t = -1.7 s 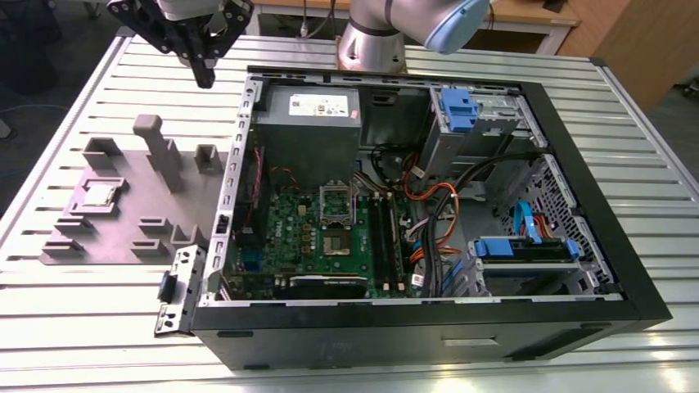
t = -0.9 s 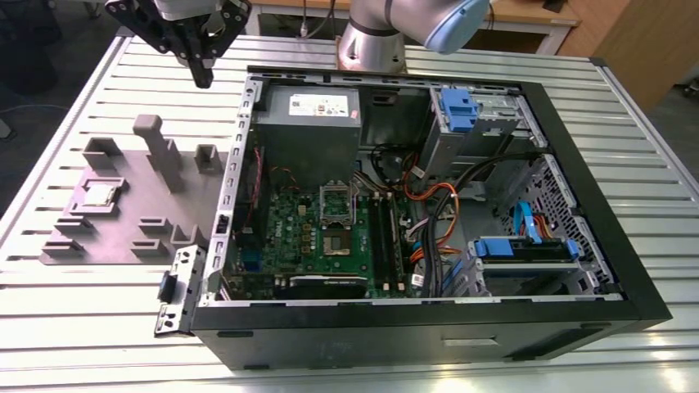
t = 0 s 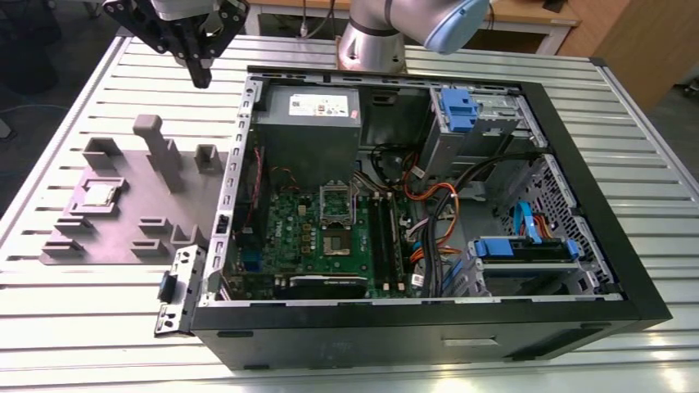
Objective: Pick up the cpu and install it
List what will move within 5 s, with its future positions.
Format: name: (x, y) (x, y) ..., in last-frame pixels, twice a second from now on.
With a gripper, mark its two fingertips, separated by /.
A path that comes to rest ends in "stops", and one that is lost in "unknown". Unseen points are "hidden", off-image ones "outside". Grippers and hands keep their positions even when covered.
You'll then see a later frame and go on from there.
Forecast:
gripper: (207, 89)/(206, 89) (206, 89)/(206, 89) (205, 89)/(205, 89) (196, 89)/(195, 89) (182, 90)/(181, 89) (161, 90)/(160, 90) (140, 91)/(139, 91) (124, 94)/(123, 94) (120, 95)/(119, 95) (106, 96)/(106, 96) (85, 96)/(85, 96)

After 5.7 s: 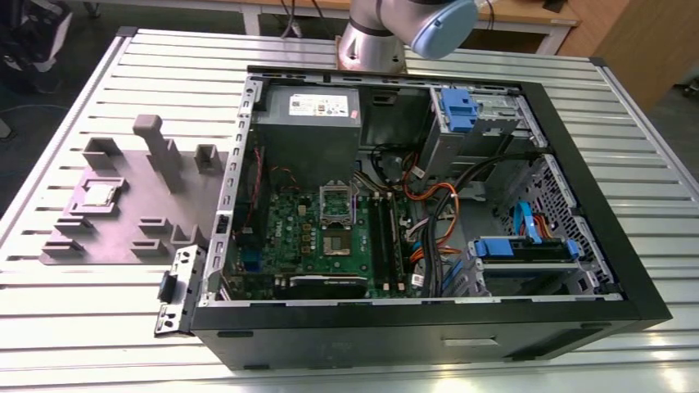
gripper: (55, 96)/(55, 96) (37, 96)/(37, 96) (36, 96)/(35, 96) (36, 96)/(35, 96) (36, 96)/(35, 96) (43, 97)/(28, 96) (46, 98)/(26, 98) (53, 103)/(14, 103) (56, 109)/(9, 108) (60, 115)/(14, 114) (60, 115)/(15, 115)

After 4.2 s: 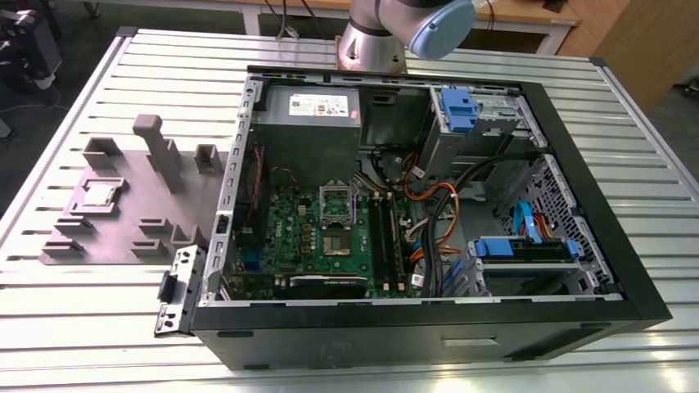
gripper: (57, 111)/(11, 110) (60, 115)/(15, 115) (60, 116)/(15, 115) (61, 116)/(15, 115) (64, 120)/(19, 120) (68, 126)/(24, 125) (72, 131)/(28, 130) stops

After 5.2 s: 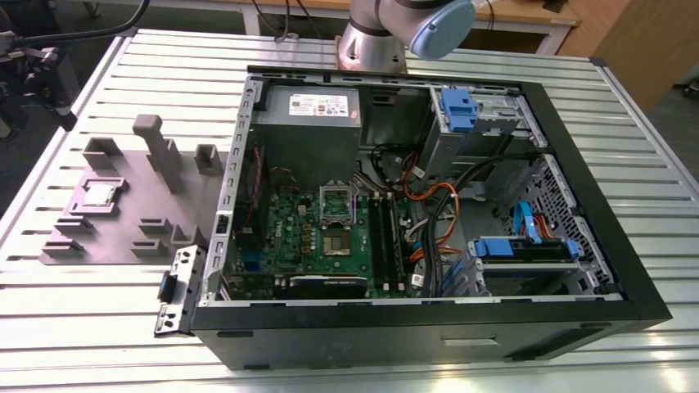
gripper: (75, 134)/(33, 133) (77, 135)/(34, 135) (79, 142)/(37, 142) (83, 146)/(40, 147) (84, 149)/(42, 150) (87, 155)/(45, 156) (93, 160)/(51, 162) (96, 165)/(55, 166) (98, 170)/(58, 171) (103, 175)/(63, 176) (108, 178)/(69, 180)

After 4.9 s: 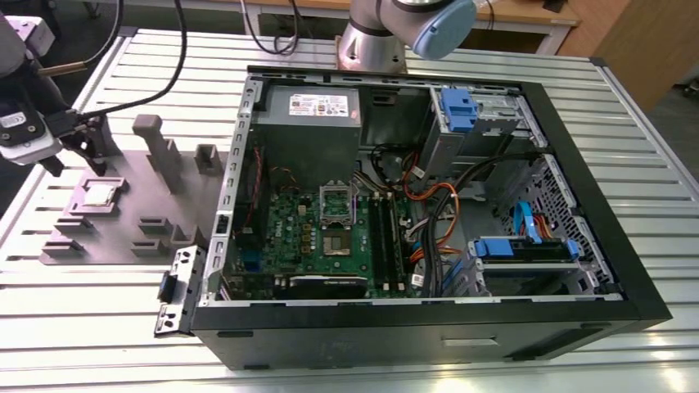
gripper: (107, 178)/(68, 179) (111, 181)/(72, 183) (114, 185)/(76, 186) (116, 189)/(79, 190) (118, 191)/(81, 192) (118, 191)/(81, 192) (121, 192)/(79, 192) (123, 195)/(82, 196) (126, 199)/(85, 199) stops

